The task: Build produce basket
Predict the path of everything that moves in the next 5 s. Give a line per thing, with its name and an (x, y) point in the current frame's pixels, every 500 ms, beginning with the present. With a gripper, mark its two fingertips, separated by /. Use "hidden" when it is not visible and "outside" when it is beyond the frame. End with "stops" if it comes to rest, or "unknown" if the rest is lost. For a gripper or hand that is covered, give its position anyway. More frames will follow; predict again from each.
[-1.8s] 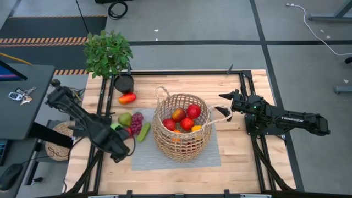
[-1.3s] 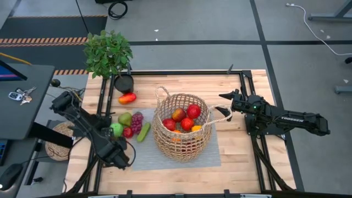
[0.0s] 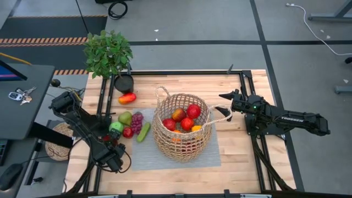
dark red apple: (108, 140) hidden (141, 137) (146, 133) (159, 122) (174, 109) (187, 101) (194, 105) (197, 100) stops
robot's left gripper: (115, 138)/(107, 150) (117, 141)/(112, 153) (136, 135)/(136, 148) (145, 128)/(147, 142) (157, 113)/(161, 129) (176, 94)/(178, 110) (186, 96)/(189, 108) (191, 101)/(192, 113) (195, 94)/(198, 107) (192, 93)/(197, 101) (191, 94)/(198, 101)

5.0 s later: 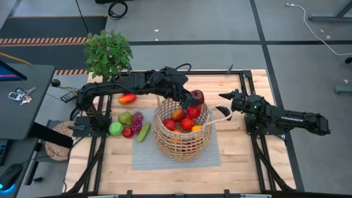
dark red apple: (196, 98) (195, 99) (193, 103) (184, 109) (182, 112) hidden hidden hidden hidden (175, 125) (174, 126)
robot's left gripper: (191, 94)/(198, 101) (191, 94)/(195, 105) (194, 97)/(190, 110) (189, 108)/(179, 116) (186, 109)/(177, 118) (185, 107)/(180, 119) (190, 104)/(188, 117) (190, 105)/(188, 119) (191, 106)/(188, 119) (191, 103)/(190, 118) (189, 94)/(191, 109)

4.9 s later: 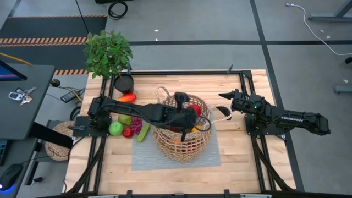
small red apple: (128, 133) hidden hidden hidden hidden (128, 133) (128, 134) (128, 136) (128, 137) (131, 139) (131, 140)
robot's left gripper: (190, 98)/(190, 113) (176, 88)/(180, 106) (144, 109)/(150, 127) (134, 119)/(141, 133) (128, 121)/(136, 133) (119, 119)/(124, 133) (117, 122)/(118, 136) (115, 120)/(115, 133) (118, 125)/(119, 138) (120, 127)/(121, 139) (123, 118)/(125, 131)

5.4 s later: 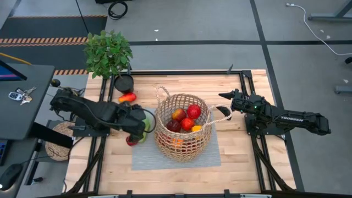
green apple: (142, 124) (155, 121) (160, 125) (164, 124) (180, 111) (190, 102) (190, 106) (185, 109) (181, 111) (180, 111) hidden
robot's left gripper: (136, 115)/(142, 129) (150, 116)/(155, 130) (157, 120)/(160, 134) (161, 118)/(164, 133) (176, 106)/(179, 122) (189, 89)/(190, 103) (192, 100)/(187, 111) (185, 104)/(181, 117) (180, 104)/(177, 117) (179, 103)/(179, 118) (181, 94)/(184, 110)

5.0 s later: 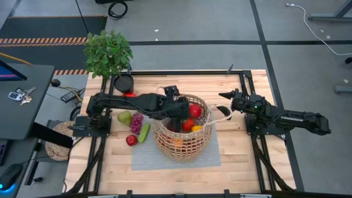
small red apple: (131, 140) (131, 140) (131, 140) hidden hidden hidden hidden hidden (150, 132) (165, 125) (186, 115)
robot's left gripper: (180, 95)/(183, 111) (169, 93)/(175, 110) (148, 110)/(156, 125) (130, 119)/(139, 131) (132, 137)/(131, 151) (136, 137)/(128, 148) (136, 135)/(128, 145) (138, 137)/(133, 145) (149, 129)/(149, 139) (166, 119)/(167, 132) (187, 109)/(188, 120)

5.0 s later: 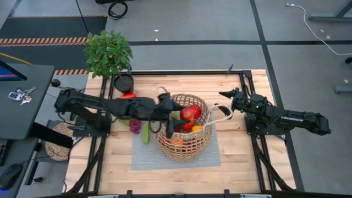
small red apple: (187, 114) (200, 113) (203, 105) (196, 105) (196, 107) (201, 106) (210, 100) (208, 91) (194, 93) hidden hidden
robot's left gripper: (188, 108)/(190, 120) (202, 108)/(202, 120) (204, 98)/(204, 110) (199, 99)/(193, 108) (200, 106)/(192, 108) (204, 101)/(199, 109) (212, 93)/(211, 107) (209, 86)/(212, 94) (195, 89)/(196, 100) (196, 107)/(190, 115) (197, 103)/(191, 116)

